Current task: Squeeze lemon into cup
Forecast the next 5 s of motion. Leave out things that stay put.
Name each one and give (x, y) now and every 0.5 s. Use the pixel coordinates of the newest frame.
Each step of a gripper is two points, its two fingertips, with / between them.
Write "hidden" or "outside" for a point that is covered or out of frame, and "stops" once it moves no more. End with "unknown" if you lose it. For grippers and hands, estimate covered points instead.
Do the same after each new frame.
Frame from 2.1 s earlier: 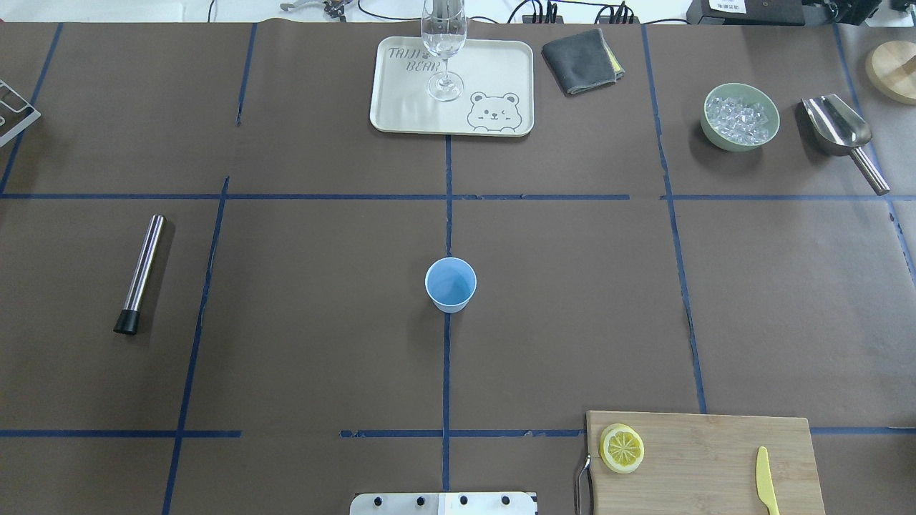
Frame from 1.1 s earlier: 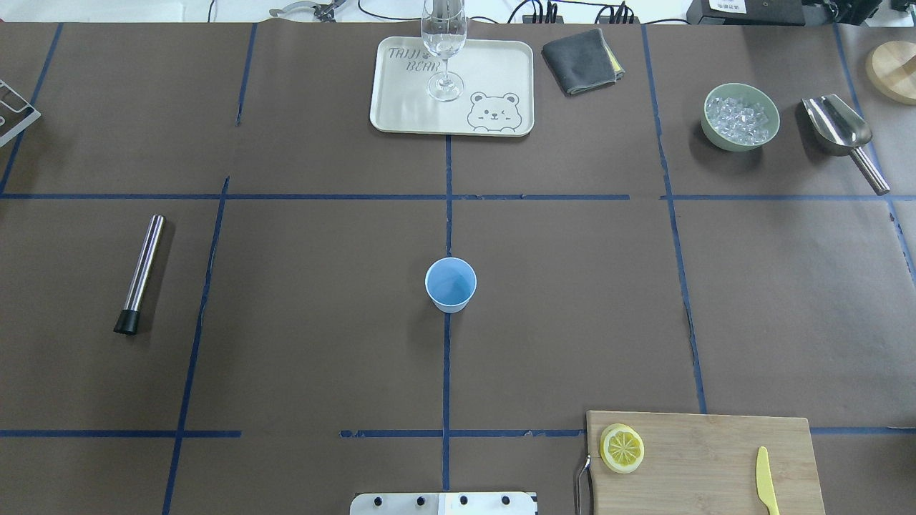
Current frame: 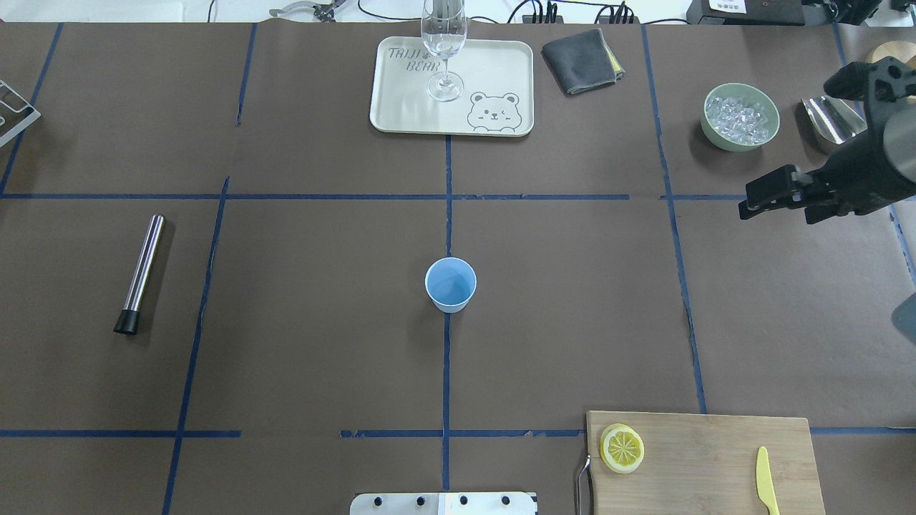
robot's right gripper: (741, 214)/(802, 218) (646, 299)/(710, 305) (603, 388)/(666, 393) (591, 416)/(649, 418) (589, 428)/(646, 430) (591, 439)/(649, 440) (591, 440)/(647, 441) (597, 440)/(638, 441) (600, 440)/(637, 441) (610, 440)/(637, 440) (611, 433)/(640, 433)

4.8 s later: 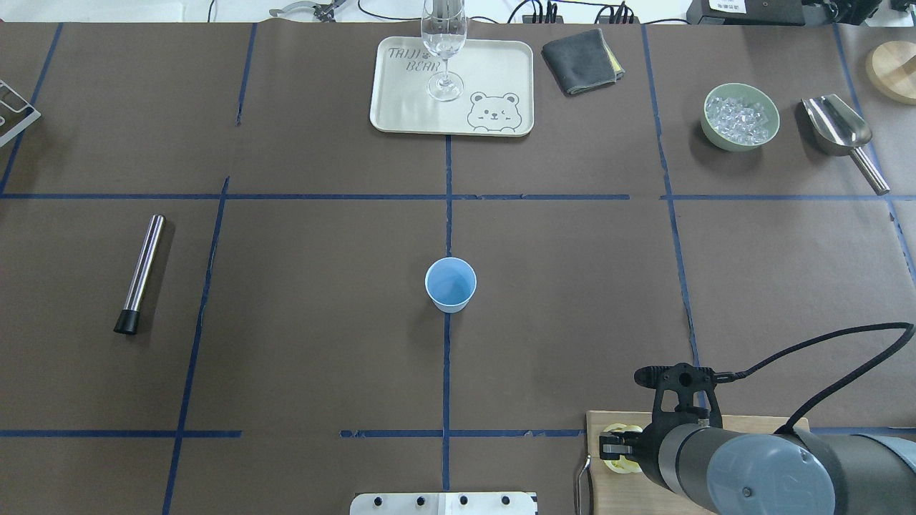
lemon slice: (623, 446) (621, 414) (549, 342) (474, 295) (441, 273) (442, 273) (448, 279) (450, 286) stops
robot's right gripper: (612, 438)/(641, 439) (605, 410)/(635, 412) (539, 333)/(568, 339) (465, 281)/(494, 288) (426, 260)/(454, 267) (430, 259)/(458, 266) (437, 266)/(466, 273) (438, 266)/(470, 274) (426, 262)/(480, 275) (446, 250)/(505, 264) (572, 211)/(632, 214)

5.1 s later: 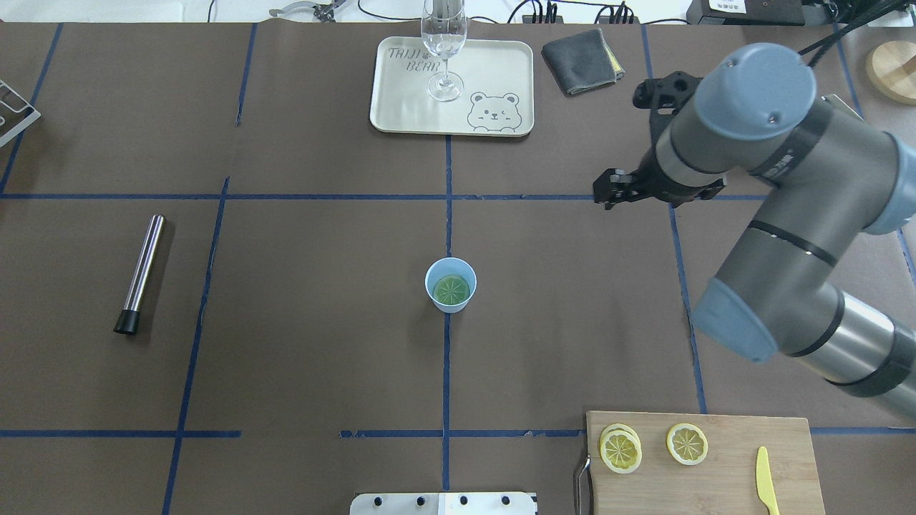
steel muddler with black tip: (140, 275) (140, 275) (140, 275) (140, 275) (140, 275) (140, 275) (139, 275) (137, 275) (135, 275) (138, 268) (170, 209)
robot's left gripper: outside (19, 155)/(75, 161) (51, 183)/(105, 189) (72, 210)/(123, 216) (100, 226)/(149, 235) (119, 239)/(166, 246) (126, 245)/(171, 252) (131, 249)/(167, 254) (144, 251)/(158, 254) (147, 246)/(162, 248) (175, 184)/(190, 187)
robot's right gripper: (606, 205)/(666, 203) (738, 179)/(797, 165) (860, 150)/(912, 132) outside outside outside outside stops

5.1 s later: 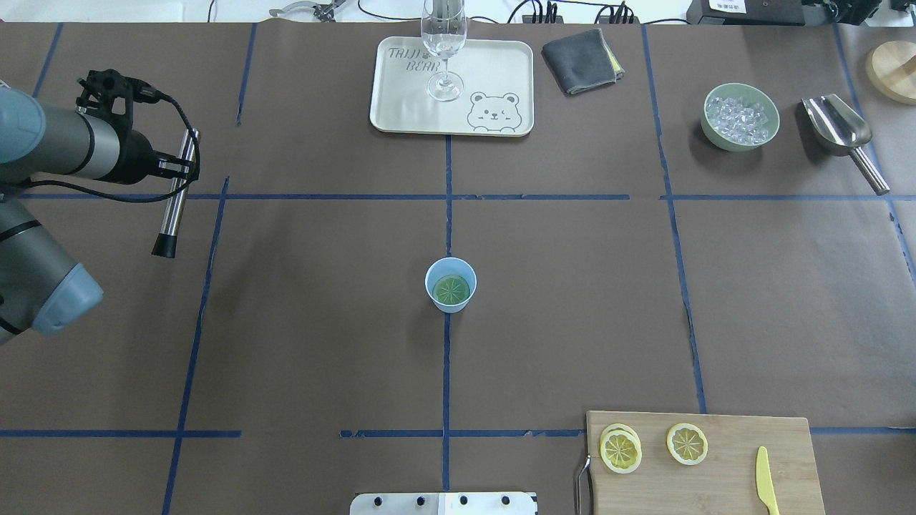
steel muddler with black tip: (178, 195) (200, 128) (225, 63) (289, 39) (339, 61) (374, 102) (407, 162) (420, 185) (433, 199) (447, 210) (451, 215)
robot's left gripper: (182, 169)/(197, 172) (205, 86)/(222, 89) (239, 4)/(257, 13) outside (331, 7)/(351, 13) (363, 63)/(382, 67) (399, 132)/(417, 135) (411, 161)/(429, 164) (412, 170)/(432, 174) (440, 181)/(460, 186) (442, 187)/(461, 192)

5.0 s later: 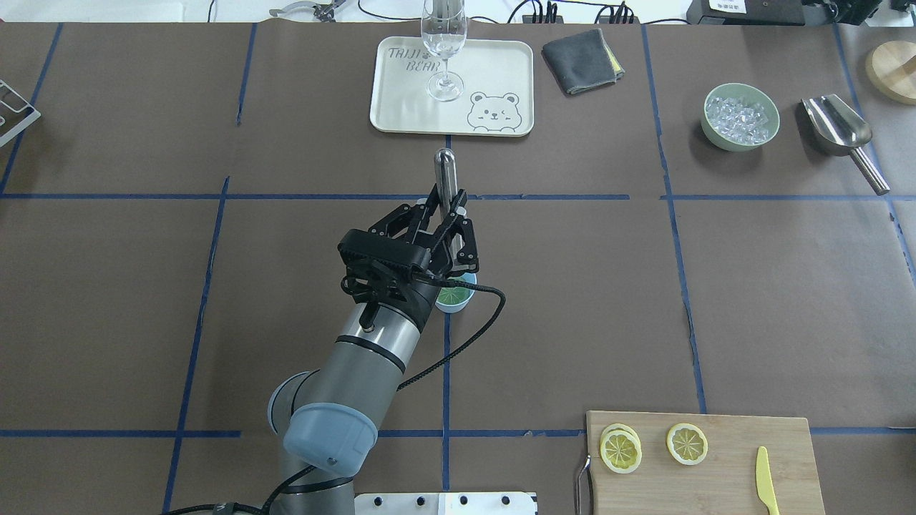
steel muddler with black tip: (451, 215) (448, 225) (450, 231) (452, 236) (453, 241) (463, 239) (476, 207) (430, 158) (379, 108) (305, 130) (225, 184)
robot's left gripper: (442, 187)/(461, 192) (439, 194)/(458, 198) (442, 198)/(461, 203) (445, 205)/(463, 210) (448, 212)/(466, 217) (459, 210)/(477, 217) (473, 181)/(493, 190) (453, 106)/(473, 116) (388, 69)/(406, 81) (302, 75)/(319, 88) (250, 163)/(265, 173)

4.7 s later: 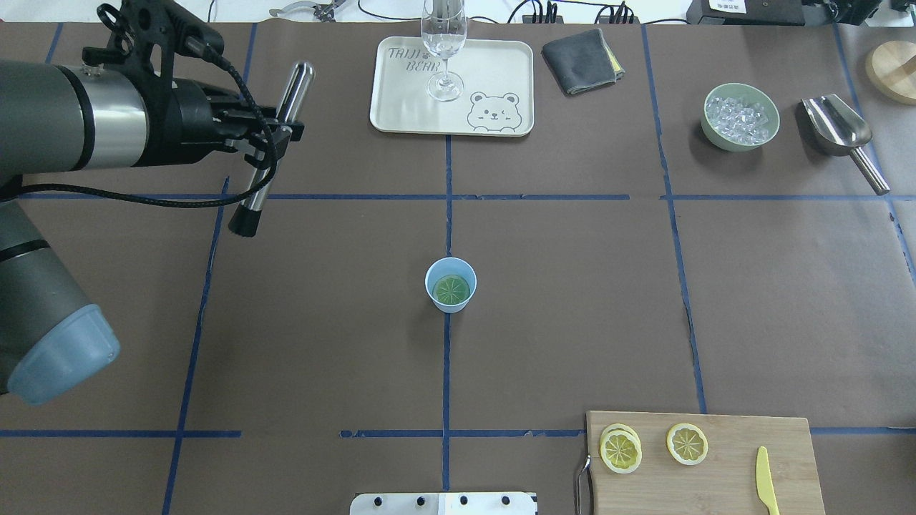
steel muddler with black tip: (272, 149) (195, 207) (156, 237) (149, 244) (145, 256) (141, 268) (156, 269) stops
robot's left gripper: (286, 112)/(302, 124) (217, 177)/(232, 185) (171, 208)/(188, 214) (151, 226)/(168, 230) (133, 242)/(150, 244) (143, 243)/(160, 245) (162, 247)/(178, 248) (159, 248)/(176, 250) (135, 239)/(189, 246) (107, 191)/(163, 200) outside/(45, 149)

